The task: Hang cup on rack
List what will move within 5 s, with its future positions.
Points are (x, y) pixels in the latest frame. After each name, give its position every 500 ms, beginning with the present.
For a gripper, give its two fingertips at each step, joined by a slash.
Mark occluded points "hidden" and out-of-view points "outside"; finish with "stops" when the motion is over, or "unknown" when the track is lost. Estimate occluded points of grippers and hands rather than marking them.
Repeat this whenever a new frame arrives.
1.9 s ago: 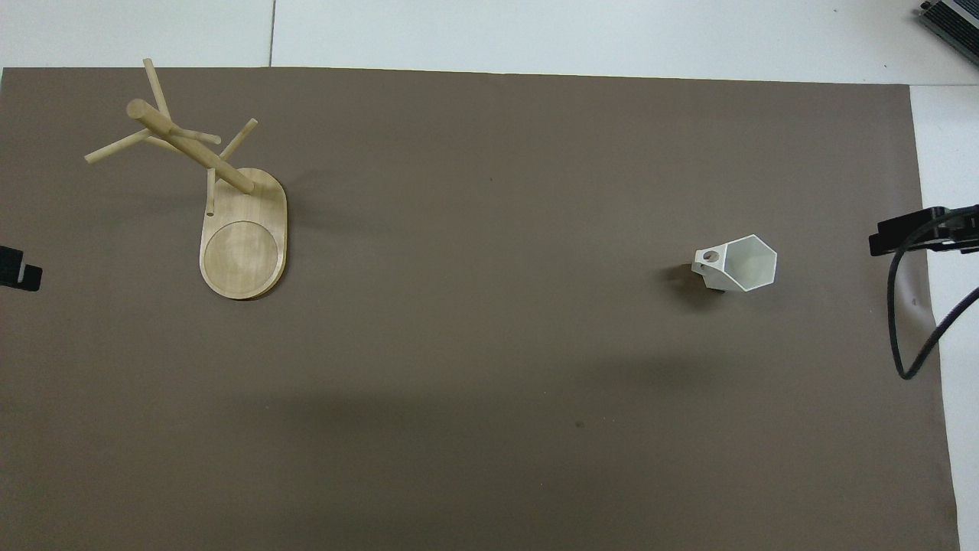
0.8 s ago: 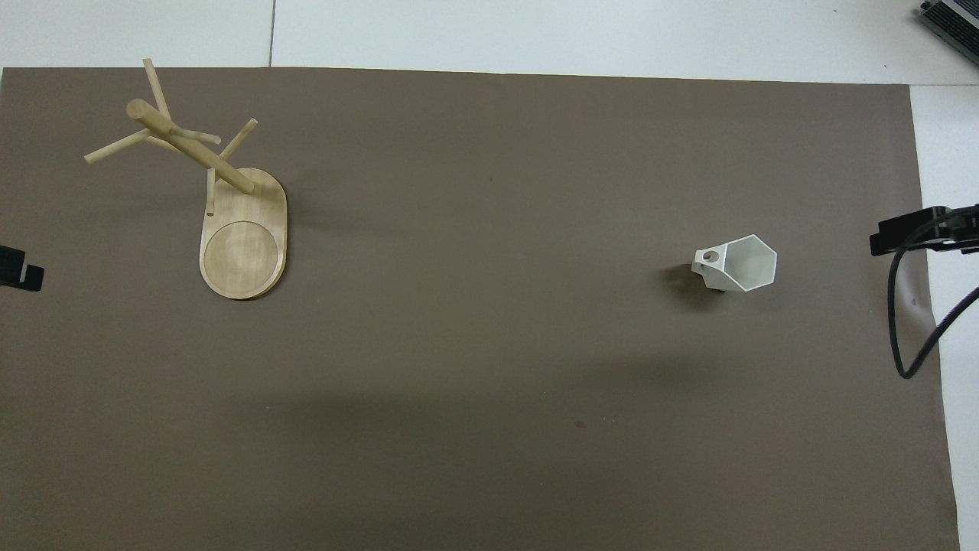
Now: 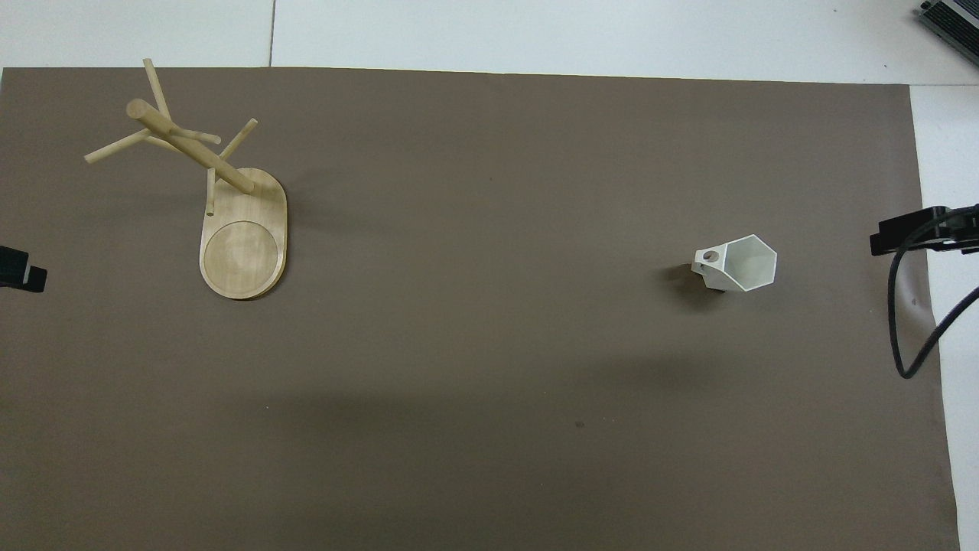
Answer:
white hexagonal cup: (737, 263) (737, 263) (737, 263) (737, 263) (737, 263) (737, 263) (737, 263) (737, 263) (739, 258) (743, 245) (691, 242)
robot's left gripper: (32, 279)/outside (32, 280)/outside (32, 281)/outside (35, 284)/outside (43, 285)/outside (47, 288)/outside (48, 290)/outside (54, 290)/outside (61, 288)/outside (65, 286)/outside (80, 280)/outside
robot's right gripper: (962, 247)/(877, 248) (953, 233)/(869, 234) (890, 237)/(817, 239) (839, 236)/(776, 240) (805, 244)/(747, 248) (797, 259)/(743, 263) (780, 261)/(752, 263) (763, 260)/(759, 260) (766, 257)/(762, 257) (775, 244)/(771, 244) (724, 238)/(720, 238)

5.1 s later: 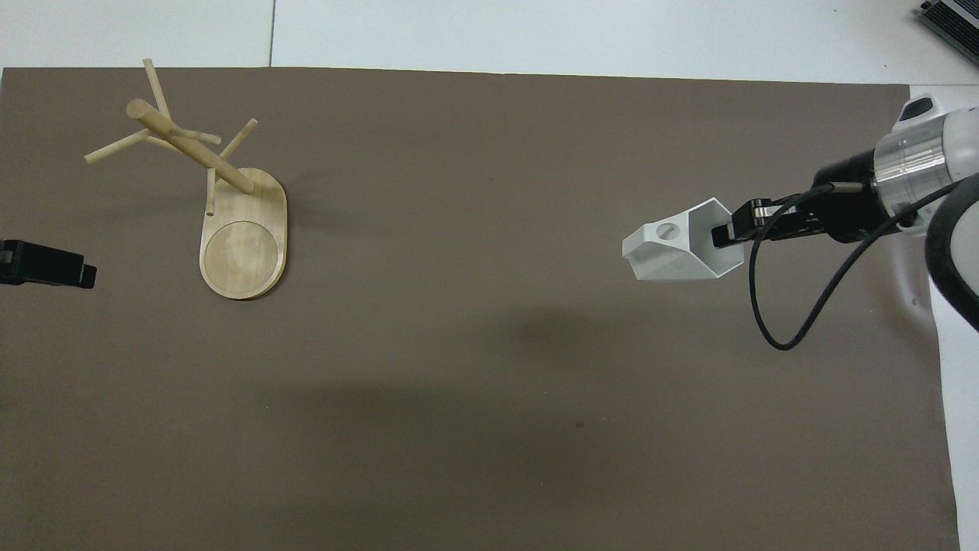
white hexagonal cup: (685, 242) (546, 269) (439, 237) (359, 172) (341, 151) (333, 182) (329, 202) (329, 202) (328, 202) (325, 201) (316, 193)
robot's left gripper: (82, 276)/outside (140, 244)/(62, 254) (206, 204)/(153, 271) (245, 195)/(223, 288) (255, 161)/(250, 254) (285, 150)/(276, 233) (296, 190)/(277, 273) (308, 181)/(293, 266) (312, 195)/(302, 256) (307, 192)/(298, 255) (293, 180)/(286, 243)
robot's right gripper: (715, 241)/(711, 240) (580, 260)/(576, 261) (466, 237)/(462, 236) (395, 184)/(391, 180) (391, 183)/(387, 179) (383, 219)/(378, 216) (383, 220)/(378, 218) (383, 220)/(378, 218) (383, 221)/(378, 218) (380, 219)/(375, 217) (394, 225)/(366, 209)

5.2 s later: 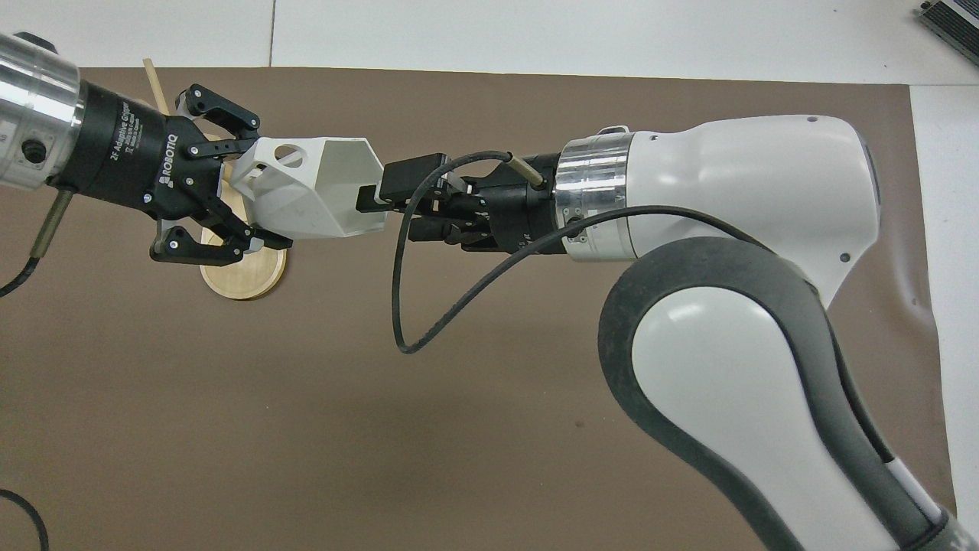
white hexagonal cup: (311, 187) (302, 157) (273, 122) (234, 120) (227, 132) (233, 144) (234, 142) (233, 140) (229, 142) (224, 156) (219, 146)
robot's left gripper: (289, 176)/(282, 239) (279, 151)/(280, 212) (243, 127)/(261, 180) (209, 140)/(240, 177) (211, 173)/(245, 196) (213, 175)/(248, 193) (217, 176)/(252, 192) (218, 168)/(255, 182) (215, 172)/(252, 184) (205, 184)/(245, 201) (176, 190)/(221, 232)
robot's right gripper: (407, 230)/(361, 203) (433, 227)/(372, 193) (508, 203)/(440, 188) (706, 176)/(629, 191) (885, 196)/(803, 207) (917, 247)/(835, 253) (946, 250)/(863, 252) (957, 249)/(868, 254) (964, 250)/(874, 255) (970, 251)/(881, 255) outside/(894, 255)

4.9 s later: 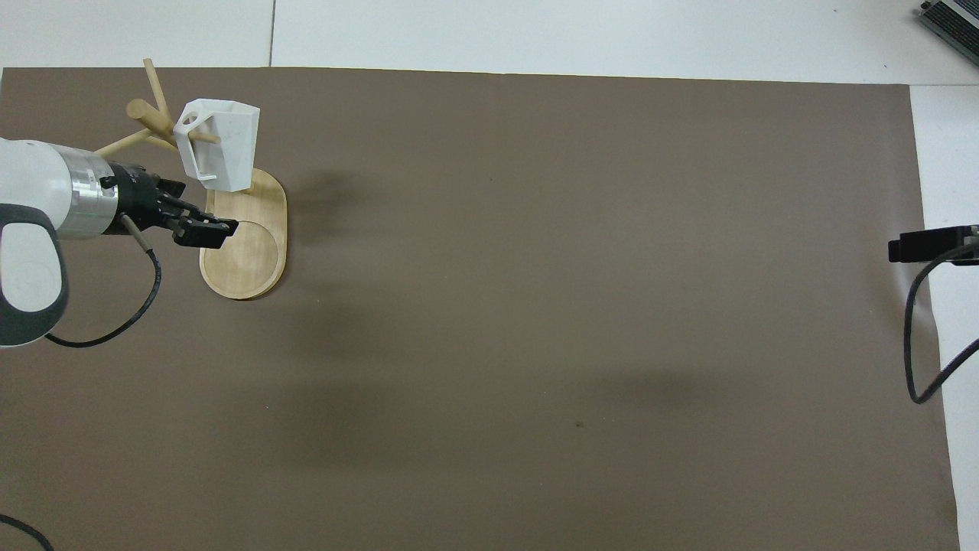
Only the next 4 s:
robot's left gripper: (179, 189)/(228, 225) (175, 202)/(193, 270) (195, 235)/(157, 303) (183, 250)/(109, 280) (142, 256)/(55, 255) (131, 258)/(42, 254) stops

